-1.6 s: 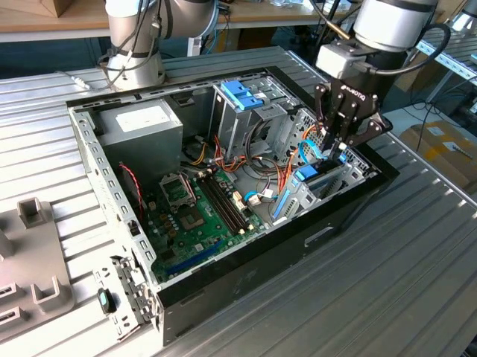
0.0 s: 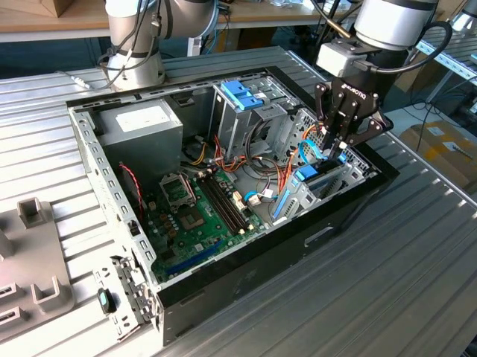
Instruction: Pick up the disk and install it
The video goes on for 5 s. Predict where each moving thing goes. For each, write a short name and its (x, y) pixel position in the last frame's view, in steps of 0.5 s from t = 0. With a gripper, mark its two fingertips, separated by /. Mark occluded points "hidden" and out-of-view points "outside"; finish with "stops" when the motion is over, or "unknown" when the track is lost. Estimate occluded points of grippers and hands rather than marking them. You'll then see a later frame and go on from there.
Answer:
black power cable plug with coloured wires: (329, 158) (329, 158) (330, 157) (330, 156) (331, 155) (332, 153) (333, 152) stops

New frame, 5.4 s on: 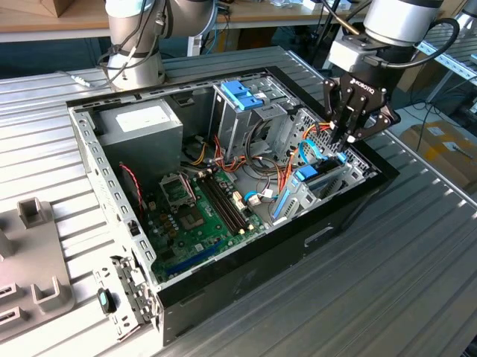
black power cable plug with coloured wires: (335, 150) (334, 147) (333, 145) (332, 142) (332, 139) (332, 138) (332, 137) (332, 137) (330, 135) stops
gripper: (336, 141)/(344, 148) (336, 141)/(344, 148) (333, 138)/(341, 144) (331, 134)/(339, 140) (332, 130)/(340, 136) (332, 129)/(340, 135) (332, 129)/(340, 135) (332, 129)/(340, 135) (330, 127)/(338, 133) stops

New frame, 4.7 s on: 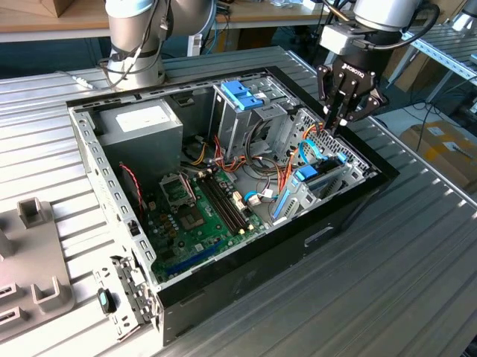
black power cable plug with coloured wires: (329, 133) (329, 133) (330, 133) (331, 133) (331, 133) (332, 133) (333, 132) (334, 131) (335, 130) stops
gripper: (329, 126)/(337, 132) (329, 126)/(337, 132) (330, 126)/(338, 131) (330, 125)/(339, 131) (330, 125)/(339, 131) (331, 125)/(339, 131) (333, 125)/(341, 130) (335, 124)/(343, 129) (335, 124)/(344, 129) stops

